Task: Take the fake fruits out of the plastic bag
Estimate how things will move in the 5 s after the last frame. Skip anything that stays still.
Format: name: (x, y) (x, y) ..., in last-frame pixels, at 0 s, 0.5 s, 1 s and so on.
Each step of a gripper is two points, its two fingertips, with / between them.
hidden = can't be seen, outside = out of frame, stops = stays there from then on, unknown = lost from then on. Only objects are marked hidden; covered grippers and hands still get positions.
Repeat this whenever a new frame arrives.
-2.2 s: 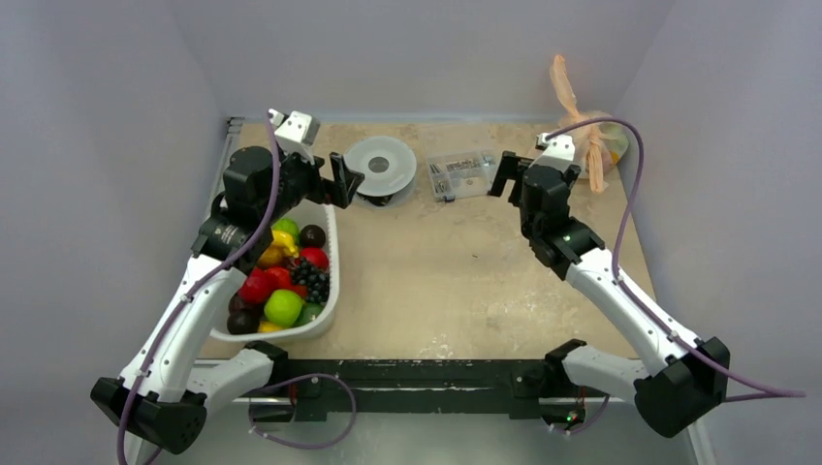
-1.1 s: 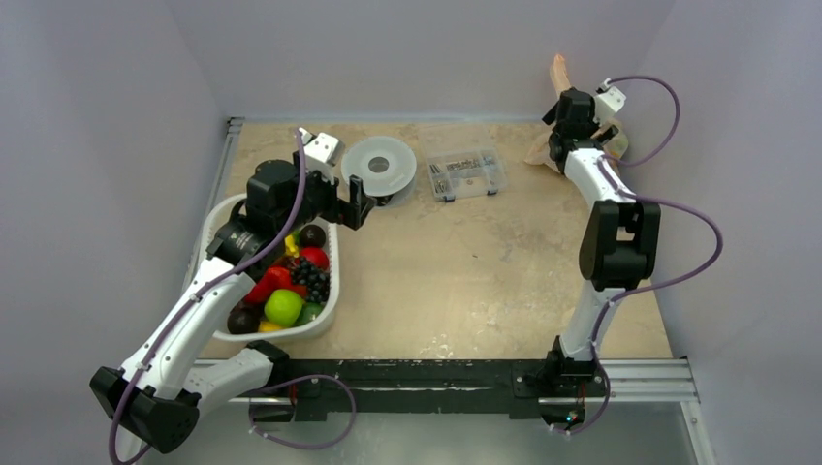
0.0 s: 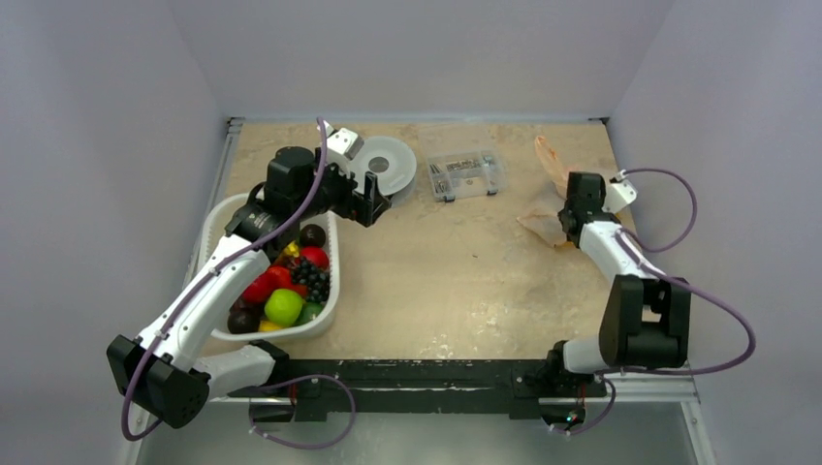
peach plastic bag with banana print: (573, 215) (502, 262) (451, 281) (438, 287) (437, 286) (434, 285) (434, 284) (433, 285) (436, 280) stops
robot's left gripper: (358, 184)/(390, 203) (363, 191)/(395, 212) (371, 199)/(402, 222) (418, 236)/(440, 264) (418, 254)/(429, 266) (427, 261)/(428, 261) (433, 260)/(434, 261) (434, 259)/(434, 260) (415, 236)/(416, 237) (404, 226)/(425, 240) (417, 229)/(437, 250)
robot's right gripper: (573, 219)/(575, 220) (497, 258)/(498, 258) (417, 278)/(433, 278) (471, 236)/(490, 237) (466, 261)/(483, 261) (452, 269)/(470, 268) (441, 262)/(460, 262) (447, 262)/(449, 262) (474, 253)/(475, 253) (478, 255)/(480, 255) (469, 258)/(470, 258)

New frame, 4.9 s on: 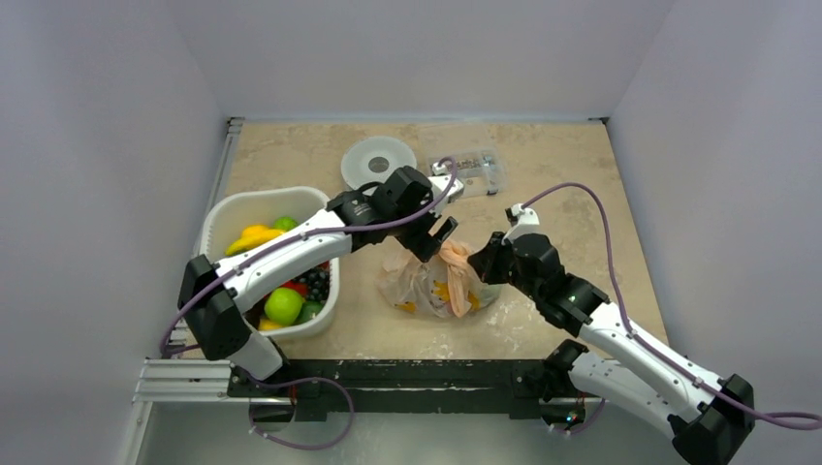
peach plastic bag with banana print: (438, 280) (438, 278) (439, 277) (439, 276) (438, 274) (440, 269) (446, 263) (444, 263) (443, 262) (444, 258) (443, 252)
robot's left gripper: (414, 226)/(438, 250) (423, 242)/(424, 243) (421, 237)/(422, 238) (422, 237)/(423, 238) (424, 238)/(425, 239) (421, 231)/(422, 232) (418, 225)/(419, 226) (405, 217)/(431, 239) (409, 219)/(428, 234) (396, 219)/(397, 220) (393, 231)/(394, 231)
robot's right gripper: (469, 258)/(471, 258) (467, 258)/(469, 258) (490, 250)/(500, 252) (451, 257)/(472, 249) (444, 252)/(465, 245) (478, 243)/(480, 243) (516, 246)/(518, 247) (493, 242)/(495, 242) (483, 249)/(485, 249) (519, 245)/(520, 246) (508, 217)/(509, 218)

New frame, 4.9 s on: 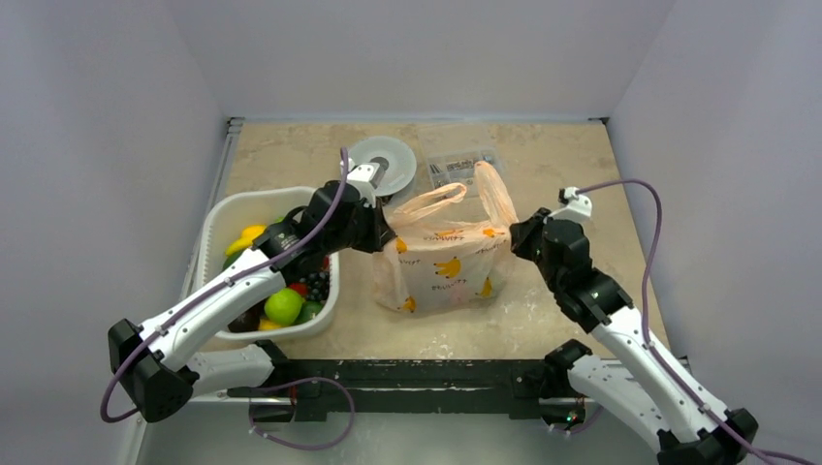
peach plastic bag with banana print: (444, 254) (436, 248) (436, 256) (435, 259) (433, 262) (433, 266) (433, 266) (432, 265) (424, 238) stops
robot's left gripper: (393, 233)/(394, 233) (387, 247)/(405, 252) (376, 205)/(418, 220) (408, 220)/(414, 223) (400, 224)/(401, 224) (414, 234)/(416, 235) (407, 236)/(415, 239) (405, 212)/(430, 221) (384, 206)/(385, 207) (406, 230)/(407, 231) (407, 229)/(408, 230)
robot's right gripper: (512, 226)/(513, 226) (492, 199)/(494, 200) (492, 216)/(495, 216) (493, 219)/(496, 219) (495, 228)/(502, 230) (463, 206)/(500, 204) (469, 192)/(483, 191) (477, 184)/(478, 184) (481, 140)/(482, 141) (462, 154)/(483, 153) (468, 189)/(504, 190)

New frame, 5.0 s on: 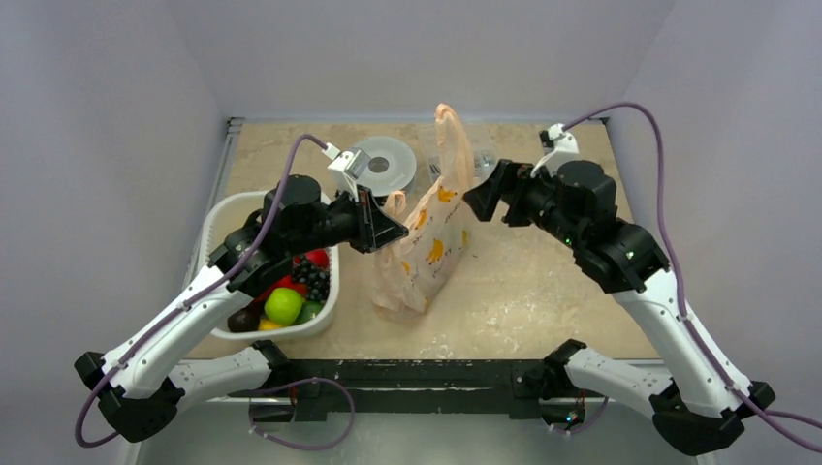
peach plastic bag with banana print: (424, 239) (424, 239) (422, 239) (420, 240) (409, 233) (404, 232) (412, 237) (447, 238) (446, 277) (451, 271) (456, 264)
green and orange fake mango: hidden hidden hidden (417, 239) (415, 238) (415, 237) (415, 234) hidden (444, 251) stops
green patterned fake fruit: hidden hidden hidden hidden hidden (441, 229) (449, 222) (484, 197) hidden hidden hidden
robot's left gripper: (407, 229)/(408, 230) (405, 231)/(406, 231) (404, 231)/(405, 232) (400, 239)/(405, 242) (351, 185)/(389, 204) (361, 201)/(400, 211) (383, 231)/(402, 235) (396, 248)/(416, 253) (373, 254)/(402, 265) (391, 250)/(417, 260) (401, 253)/(426, 263)
robot's right gripper: (463, 194)/(498, 194) (417, 242)/(434, 250) (411, 226)/(429, 237) (422, 229)/(424, 230) (432, 229)/(434, 229) (437, 229)/(438, 229) (467, 215)/(469, 215) (486, 182)/(488, 182) (449, 235)/(451, 234) (457, 235)/(463, 232) (448, 267)/(490, 261)

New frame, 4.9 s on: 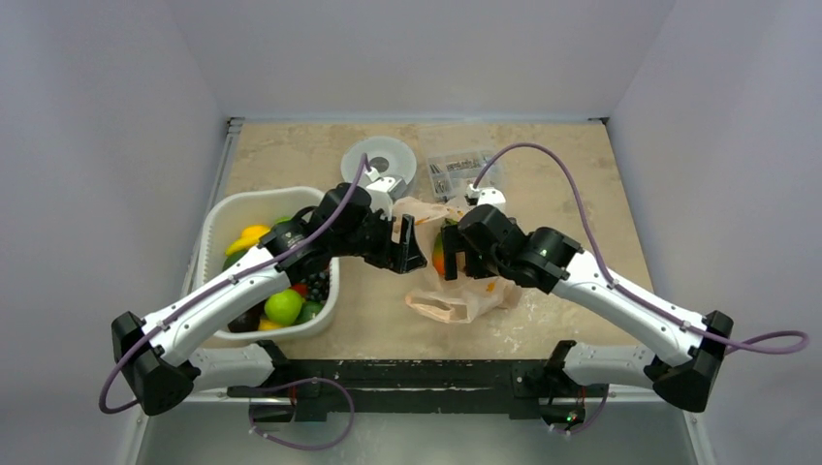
peach plastic bag with banana print: (456, 265) (458, 261) (461, 253) (450, 248) (445, 242) (452, 232) (458, 240) (463, 250) (469, 259) stops
green and orange fake mango: (446, 253) (447, 252) (460, 254) (448, 245) (442, 242) (452, 232) (456, 242) (458, 250) (462, 259) (478, 266) (481, 266)
green patterned fake fruit: hidden (460, 224) (468, 229) (469, 219) (473, 216) (477, 209) hidden hidden hidden hidden hidden
robot's left gripper: (401, 252)/(425, 262) (406, 263)/(434, 270) (425, 265)/(451, 263) (412, 251)/(440, 250) (408, 260)/(409, 260) (408, 258)/(410, 258) (394, 297)/(411, 303) (403, 282)/(423, 298) (432, 263)/(455, 275) (463, 291)/(475, 297) (465, 292)/(477, 299)
robot's right gripper: (446, 265)/(488, 259) (465, 282)/(492, 279) (460, 277)/(462, 277) (451, 271)/(454, 270) (474, 246)/(476, 246) (513, 180)/(515, 179) (485, 238)/(487, 237) (491, 250)/(494, 249) (479, 261)/(512, 258) (492, 272)/(533, 286) (507, 263)/(552, 275)

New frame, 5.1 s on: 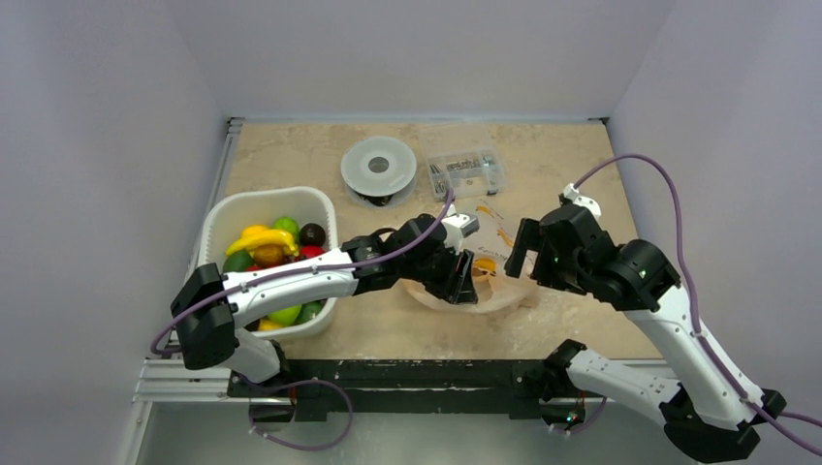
peach plastic bag with banana print: (471, 259) (463, 261) (454, 262) (450, 263) (462, 261) (460, 261) (458, 259) (457, 255) (456, 248) (455, 242) (444, 249)
green and orange fake mango: (482, 266) hidden hidden hidden (461, 267) (460, 267) (458, 265) (457, 259) (456, 254) hidden (429, 249)
robot's left gripper: (465, 293)/(476, 299) (462, 288)/(481, 298) (450, 249)/(472, 256) (424, 229)/(446, 235) (398, 273)/(425, 287) (389, 268)/(417, 279) (380, 252)/(414, 264) (393, 240)/(424, 260) (398, 185)/(399, 186) (376, 188)/(378, 188) (375, 215)/(376, 215)
robot's right gripper: (508, 264)/(552, 276) (505, 291)/(520, 295) (493, 297)/(495, 297) (492, 302)/(494, 302) (478, 285)/(480, 285) (477, 287)/(478, 287) (475, 289)/(477, 288) (473, 289)/(475, 289) (476, 286)/(478, 286) (506, 223)/(508, 223) (484, 296)/(485, 295)

